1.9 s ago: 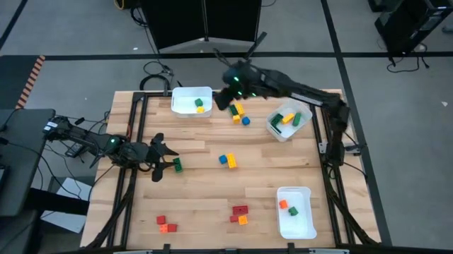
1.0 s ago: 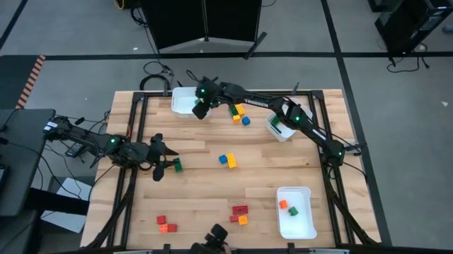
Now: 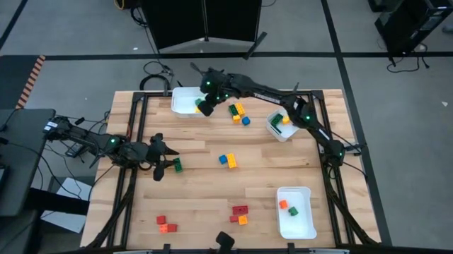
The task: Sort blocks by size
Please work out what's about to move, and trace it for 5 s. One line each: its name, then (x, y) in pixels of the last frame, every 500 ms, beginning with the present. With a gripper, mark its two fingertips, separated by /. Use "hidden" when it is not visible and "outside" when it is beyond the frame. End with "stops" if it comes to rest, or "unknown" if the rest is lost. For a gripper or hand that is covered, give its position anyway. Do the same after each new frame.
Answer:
robot's left gripper: (179, 154)/(180, 162) (180, 154)/(180, 163) (179, 154)/(179, 162) (187, 148)/(187, 158) (202, 141)/(203, 151) (200, 139)/(202, 154) (196, 142)/(198, 159) (189, 175)/(190, 191) (182, 212)/(181, 229) (176, 220)/(175, 236) (175, 225)/(174, 234)
robot's right gripper: (206, 102)/(206, 102) (225, 121)/(225, 121) (256, 152)/(256, 152) (271, 166)/(271, 166) (277, 163)/(277, 162) (278, 158)/(278, 157) stops

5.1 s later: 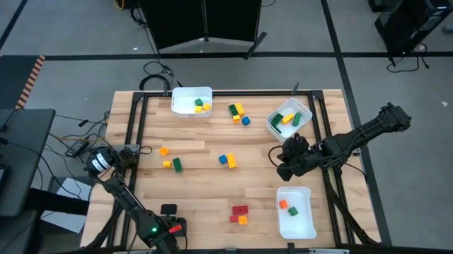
robot's left gripper: (175, 226)/(175, 234) (176, 232)/(176, 239) (188, 201)/(189, 208) (207, 155)/(209, 162) (209, 112)/(211, 118) (190, 90)/(193, 94) (189, 96)/(192, 100) (189, 101)/(193, 104) (188, 101)/(192, 106) (188, 101)/(193, 106) (185, 96)/(192, 102)
robot's right gripper: (277, 158)/(278, 157) (277, 158)/(278, 157) (277, 158)/(277, 157) (274, 160)/(274, 160) (273, 157)/(273, 157) (272, 142)/(272, 141) (271, 133)/(272, 133) (271, 132)/(271, 132) stops

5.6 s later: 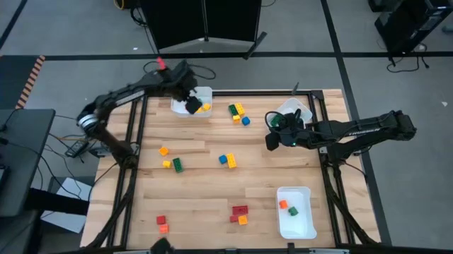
robot's left gripper: (189, 96)/(196, 103) (193, 127)/(198, 137) (192, 149)/(195, 160) (199, 154)/(199, 165) (198, 155)/(198, 165) (194, 155)/(194, 166) stops
robot's right gripper: (270, 129)/(271, 128) (266, 138)/(270, 135) (263, 142)/(270, 134) (252, 133)/(259, 126) (231, 114)/(239, 108) (236, 110)/(244, 106) (241, 111)/(249, 108) (244, 111)/(252, 108) (247, 111)/(255, 107) (242, 113)/(248, 108) (246, 119)/(253, 114)

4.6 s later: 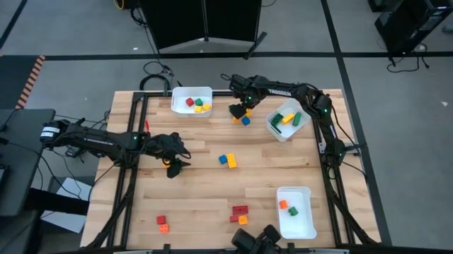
long yellow block: (246, 111) (246, 111) (246, 111) (247, 109) (248, 105) (261, 100) (285, 113) (285, 124) stops
robot's left gripper: (190, 154)/(191, 165) (191, 152)/(192, 163) (191, 152)/(192, 163) (191, 152)/(192, 163) (192, 152)/(193, 163) (196, 148)/(197, 159) (196, 145)/(198, 156) (196, 141)/(199, 152) stops
robot's right gripper: (242, 112)/(249, 107) (246, 119)/(253, 114) (245, 117)/(251, 113) (246, 118)/(250, 115) (247, 114)/(252, 111) (260, 107)/(265, 104) (283, 121)/(289, 120) (281, 129)/(288, 128) (278, 128)/(286, 127) (277, 128)/(287, 126) (282, 121)/(292, 120)

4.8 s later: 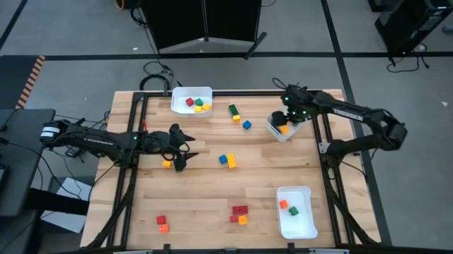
robot's left gripper: (196, 139)/(199, 153) (199, 140)/(202, 154) (212, 141)/(214, 156) (222, 143)/(226, 156) (223, 149)/(227, 162) (223, 150)/(227, 162) (223, 150)/(227, 162) (224, 152)/(226, 160) (228, 152)/(230, 158) (224, 133)/(226, 140) (201, 105)/(205, 109)
robot's right gripper: (279, 123)/(289, 121) (286, 122)/(295, 121) (290, 126)/(299, 123) (290, 137)/(298, 133) (290, 144)/(297, 138) (290, 144)/(297, 138) (290, 144)/(297, 138) (290, 143)/(298, 137) (290, 142)/(298, 136) (288, 143)/(296, 137) (285, 144)/(294, 139)

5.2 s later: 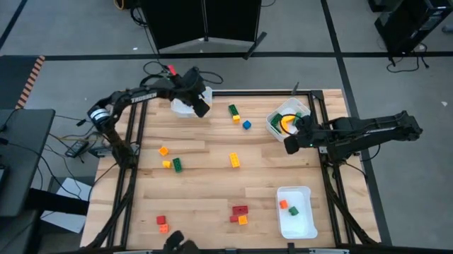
robot's left gripper: (200, 102)/(203, 106) (207, 100)/(209, 105) (206, 93)/(207, 98) (205, 92)/(208, 99) (204, 91)/(207, 99) (203, 92)/(207, 99) (193, 112)/(199, 120) (183, 141)/(188, 150) (180, 159)/(183, 169) (176, 168)/(177, 179) (176, 170)/(177, 181)
robot's right gripper: (285, 141)/(294, 137) (285, 136)/(295, 134) (283, 135)/(293, 134) (283, 135)/(292, 134) (283, 135)/(292, 134) (283, 135)/(292, 133) (272, 140)/(280, 134) (257, 153)/(262, 143) (254, 171)/(257, 159) (246, 195)/(250, 184) (238, 210)/(242, 199)

